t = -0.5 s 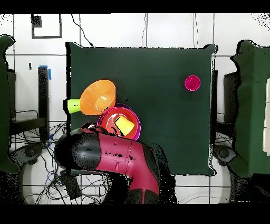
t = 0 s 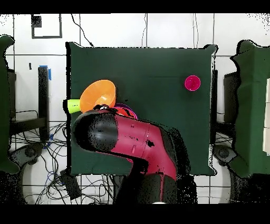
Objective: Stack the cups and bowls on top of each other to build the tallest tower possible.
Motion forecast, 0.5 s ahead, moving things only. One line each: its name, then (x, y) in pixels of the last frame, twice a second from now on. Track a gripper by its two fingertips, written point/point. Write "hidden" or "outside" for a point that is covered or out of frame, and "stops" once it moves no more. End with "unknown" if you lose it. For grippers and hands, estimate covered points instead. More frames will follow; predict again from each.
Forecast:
gripper: (115, 108)/(124, 114) (133, 98)/(141, 104)

